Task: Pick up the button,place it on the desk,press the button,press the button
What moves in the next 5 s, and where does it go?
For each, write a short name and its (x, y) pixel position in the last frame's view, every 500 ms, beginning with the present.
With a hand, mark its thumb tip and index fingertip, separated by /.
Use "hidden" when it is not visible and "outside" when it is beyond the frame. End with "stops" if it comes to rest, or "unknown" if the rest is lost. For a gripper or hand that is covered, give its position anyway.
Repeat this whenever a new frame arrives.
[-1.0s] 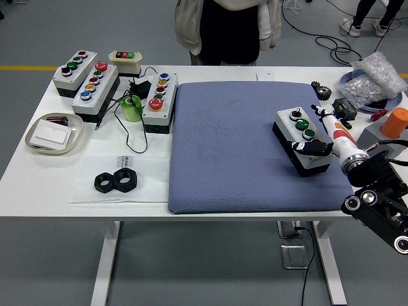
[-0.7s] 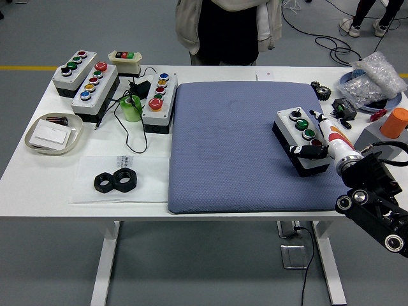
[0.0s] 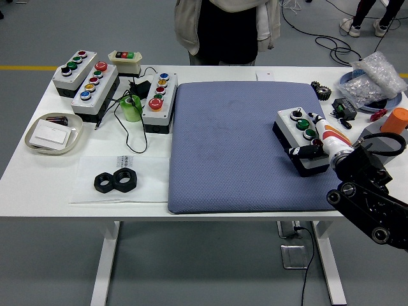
grey four-button control box with selector switch: (303, 142) (302, 143) (289, 137) (247, 152) (244, 164) (243, 168) stops
five-fingered robot hand: (285, 151)/(309, 114) (291, 153)/(310, 122) (282, 149)/(296, 115) (247, 170)/(242, 130) (247, 180)/(235, 142) (249, 178)/(230, 130) (259, 166)/(238, 113) (268, 159)/(259, 124) (275, 156)/(264, 142) (277, 159)/(266, 150) (274, 158)/(262, 151)

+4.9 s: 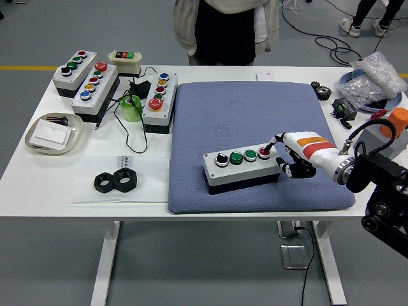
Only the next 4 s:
grey four-button control box with selector switch: (243, 168) (243, 168) (243, 168) (243, 168) (243, 168) (243, 168) (256, 163) (308, 141) (308, 143)
five-fingered robot hand: (277, 158)/(265, 151) (263, 157)/(252, 149) (261, 163)/(249, 155) (268, 144)/(256, 132) (289, 112)/(284, 99) (331, 84)/(332, 73) (362, 92)/(355, 99) (365, 92)/(354, 104) (368, 92)/(356, 103)
human hand: outside outside outside outside outside outside (271, 150)/(267, 174) (326, 121)/(300, 143) (335, 122)/(302, 146)

